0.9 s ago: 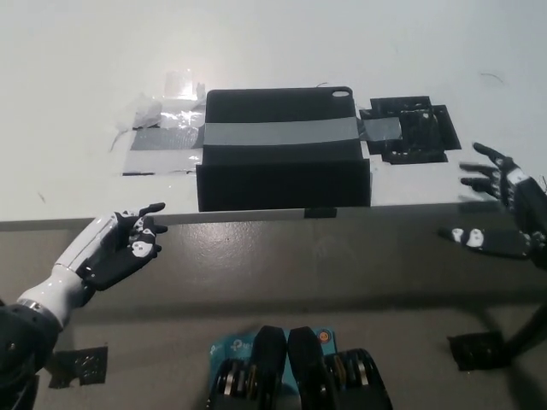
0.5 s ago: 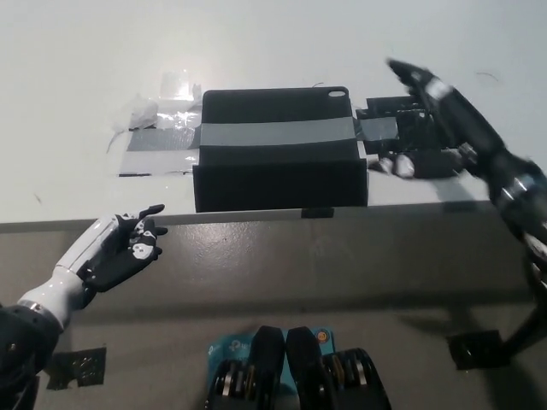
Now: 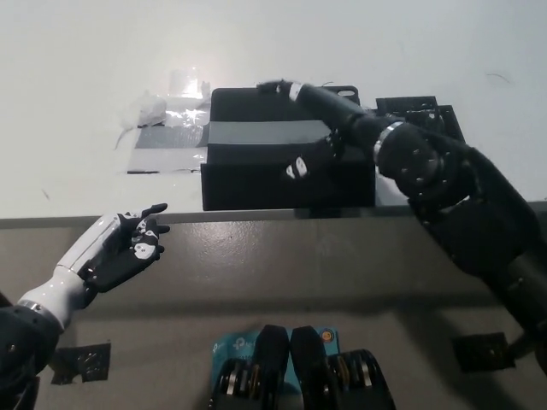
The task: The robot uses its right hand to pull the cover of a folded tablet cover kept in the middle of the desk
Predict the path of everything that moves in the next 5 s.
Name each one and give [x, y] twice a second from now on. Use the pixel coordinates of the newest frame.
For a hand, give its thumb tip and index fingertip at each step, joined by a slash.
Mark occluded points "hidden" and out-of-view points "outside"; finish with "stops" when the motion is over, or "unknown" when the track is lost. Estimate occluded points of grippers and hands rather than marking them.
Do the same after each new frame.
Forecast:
black folding tablet cover: [282, 149] [282, 149] [281, 150] [281, 158] [282, 165] [282, 176] stops
left robot hand: [163, 249]/[166, 206] [163, 248]/[166, 206] [163, 248]/[166, 205] [163, 246]/[166, 203] [164, 246]/[167, 202] [165, 249]/[168, 205] [165, 246]/[168, 202] [165, 246]/[168, 202] [163, 257]/[167, 215] [162, 265]/[166, 223] [162, 267]/[165, 224]
right robot hand: [285, 176]/[258, 86] [307, 214]/[278, 138] [305, 236]/[277, 162] [282, 275]/[261, 195] [290, 306]/[271, 224] [344, 266]/[342, 180] [455, 239]/[487, 156] [457, 210]/[477, 159] [451, 231]/[479, 170] [451, 239]/[479, 177] [451, 241]/[479, 179]

